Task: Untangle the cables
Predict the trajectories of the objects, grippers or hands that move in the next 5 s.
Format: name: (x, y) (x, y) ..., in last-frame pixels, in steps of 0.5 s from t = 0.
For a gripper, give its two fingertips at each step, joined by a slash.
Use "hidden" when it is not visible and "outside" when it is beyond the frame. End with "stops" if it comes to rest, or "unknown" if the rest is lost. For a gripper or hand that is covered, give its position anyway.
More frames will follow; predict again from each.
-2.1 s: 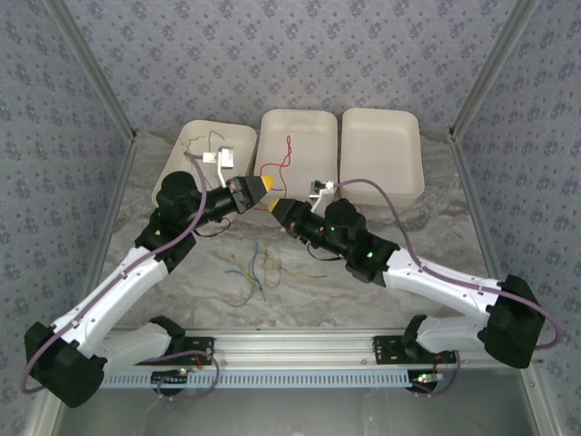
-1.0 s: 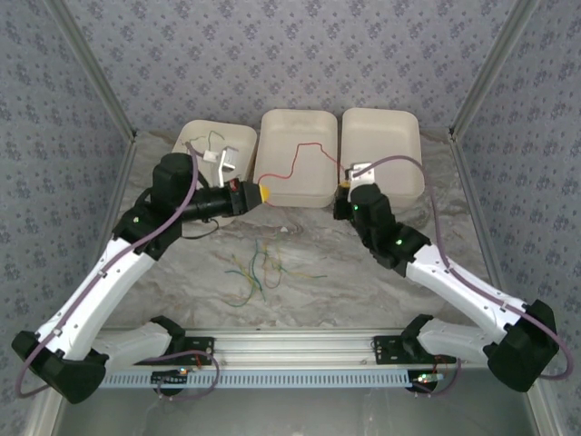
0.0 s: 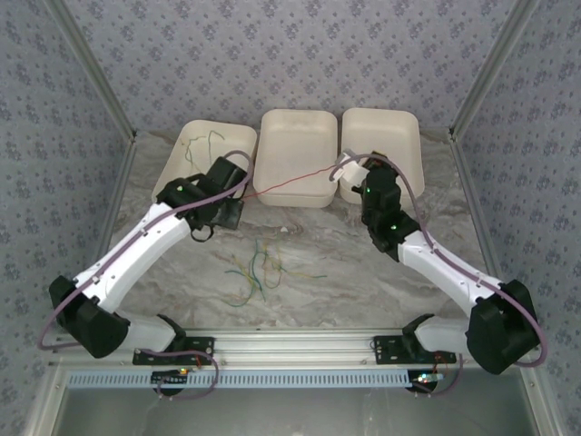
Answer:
red cable: (292, 180) (295, 180) (296, 177) (289, 147) (292, 97) (289, 127) (286, 157) stops
yellow-green cable: (247, 280) (247, 280) (247, 280) (247, 280) (247, 280) (247, 280) (247, 280) (247, 280) (247, 280) (256, 266) (269, 245)
robot's left gripper: (224, 211)/(224, 211) (238, 214)/(239, 214) (250, 183)/(250, 183) (256, 134)/(256, 134) (278, 98)/(278, 98) (296, 137)/(296, 137) (274, 148)/(288, 138) (250, 185)/(269, 180) (222, 264)/(241, 255) (247, 255)/(248, 255) (261, 215)/(261, 215)
robot's right gripper: (375, 153)/(376, 153) (383, 158)/(421, 144) (392, 146)/(427, 143) (380, 189)/(406, 190) (381, 207)/(403, 209) (378, 210)/(400, 213) (374, 213)/(395, 215) (345, 240)/(363, 241) (292, 279)/(312, 275) (287, 278)/(306, 275) (289, 252)/(305, 254)

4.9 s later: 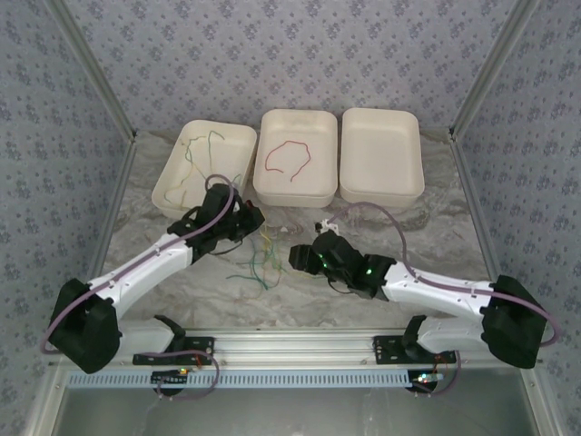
yellow-green cable: (268, 247) (272, 239) (276, 231) (277, 231) (279, 226) (290, 200) (284, 196) (276, 199) (258, 201) (242, 194) (234, 188)
robot's left gripper: (261, 217)/(262, 217) (267, 207)/(267, 207) (274, 199)/(275, 199) (276, 203)/(277, 202) (275, 202)/(276, 201) (243, 221)/(257, 208) (252, 239)/(264, 221) (251, 225)/(255, 219) (212, 204)/(213, 204) (166, 146)/(166, 145) (163, 130)/(163, 130)
robot's right gripper: (293, 253)/(309, 255) (288, 246)/(299, 250) (291, 251)/(302, 250) (281, 252)/(292, 250) (288, 250)/(288, 250) (304, 232)/(304, 232) (295, 225)/(295, 225) (285, 233)/(285, 233) (304, 236)/(305, 236) (324, 251)/(325, 250) (318, 251)/(318, 250)

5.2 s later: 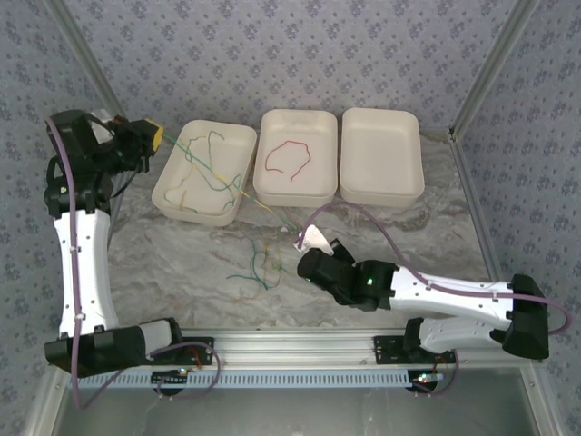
yellow-green cable: (232, 186) (238, 202) (258, 184) (278, 163) (281, 161) (279, 153) (204, 95) (202, 121) (203, 139) (206, 152) (208, 165)
robot's left gripper: (158, 128)/(158, 128) (162, 126)/(162, 126) (181, 148)/(186, 125) (233, 170)/(258, 178) (241, 169)/(261, 182) (250, 168)/(251, 169) (200, 142)/(201, 142) (205, 157)/(205, 157) (206, 170)/(207, 170) (203, 173)/(204, 172) (198, 177)/(211, 171)
robot's right gripper: (318, 248)/(318, 247) (313, 251)/(314, 251) (323, 230)/(323, 230) (318, 197)/(318, 197) (318, 200)/(318, 200) (322, 198)/(324, 197) (337, 199)/(356, 193) (333, 222)/(350, 217) stops

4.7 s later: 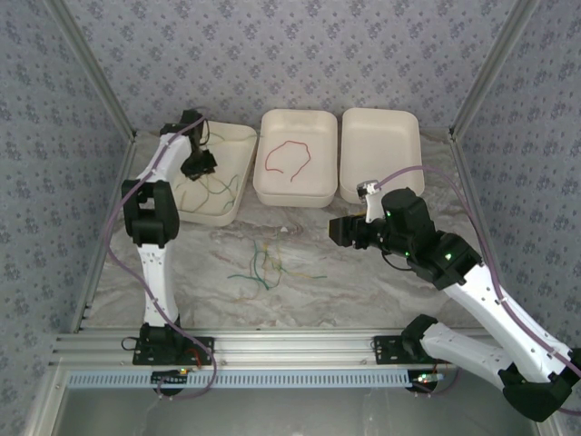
yellow-green cable: (207, 160) (209, 168) (210, 173) stops
green cable: (253, 272) (253, 272) (253, 272) (253, 272) (253, 272) (251, 277) (249, 276) (255, 246) (268, 239) (277, 240) (281, 243)
thin yellow-green cable tangle: (277, 267) (277, 267) (277, 267) (277, 267) (277, 267) (278, 264) (287, 251) (324, 215) (327, 247) stops
robot's left gripper: (201, 177)/(207, 175) (195, 168)/(211, 160) (187, 155)/(207, 142) (220, 228)/(234, 222) (228, 277)/(239, 271) (233, 282)/(250, 272) (248, 268)/(248, 268) (242, 238)/(242, 238) (256, 230)/(256, 230) (267, 229)/(268, 229) (274, 230)/(274, 230)
robot's right gripper: (330, 223)/(348, 219) (327, 223)/(345, 219) (329, 223)/(347, 220) (310, 255)/(326, 250) (269, 278)/(284, 270) (265, 269)/(278, 262) (286, 245)/(287, 244) (330, 220)/(330, 220) (327, 236)/(339, 235) (301, 233)/(318, 230) (301, 217)/(307, 218)

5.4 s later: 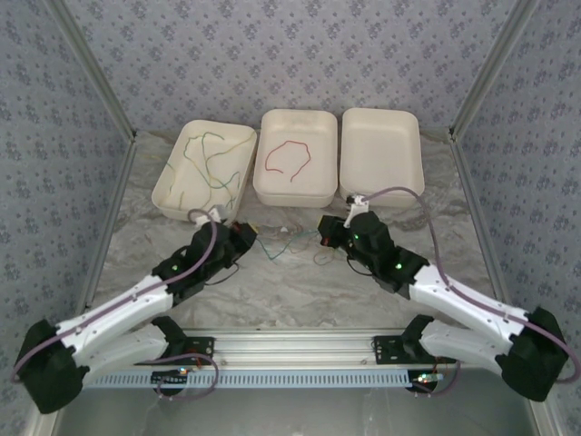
green cable: (284, 245) (290, 237) (303, 234) (315, 217) (352, 174) (371, 166) (390, 159) (384, 163) (388, 170) stops
robot's left gripper: (253, 229)/(254, 228) (240, 232)/(240, 231) (249, 240)/(249, 240) (250, 241)/(250, 229) (238, 239)/(247, 217) (245, 235)/(260, 219) (240, 235)/(255, 221) (243, 238)/(259, 223) (258, 256)/(271, 248) (261, 263)/(272, 257) (266, 263)/(278, 257)
robot's right gripper: (321, 218)/(322, 218) (344, 224)/(344, 225) (358, 218)/(358, 218) (375, 191)/(375, 192) (423, 150)/(423, 151) (439, 170)/(439, 170) (430, 158)/(430, 159) (399, 139)/(403, 155) (341, 218)/(357, 225) (315, 228)/(331, 228) (324, 227)/(324, 227)

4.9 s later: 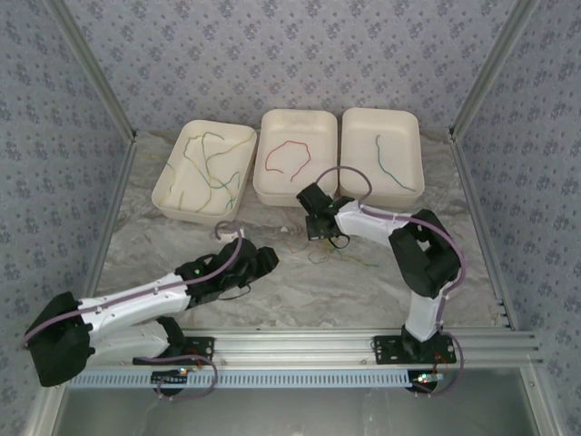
thin yellow-green cable tangle: (328, 247) (324, 230) (323, 233) (321, 234) (317, 232) (312, 224) (312, 223) (314, 222) (316, 221) (326, 222) (342, 225)
robot's left gripper: (263, 263)/(274, 256) (277, 256)/(295, 240) (300, 239)/(311, 232) (296, 239)/(316, 235) (291, 216)/(305, 215) (303, 208)/(313, 210) (306, 205)/(306, 205) (290, 193)/(290, 194) (289, 198)/(289, 198) (292, 208)/(292, 208) (269, 238)/(283, 235)
robot's right gripper: (323, 229)/(323, 229) (320, 203)/(321, 203) (319, 207)/(319, 207) (317, 207)/(317, 207) (316, 203)/(316, 203) (311, 195)/(312, 195) (315, 194)/(315, 194) (316, 200)/(317, 200) (320, 197)/(320, 197) (321, 204)/(321, 204) (346, 206)/(346, 205)

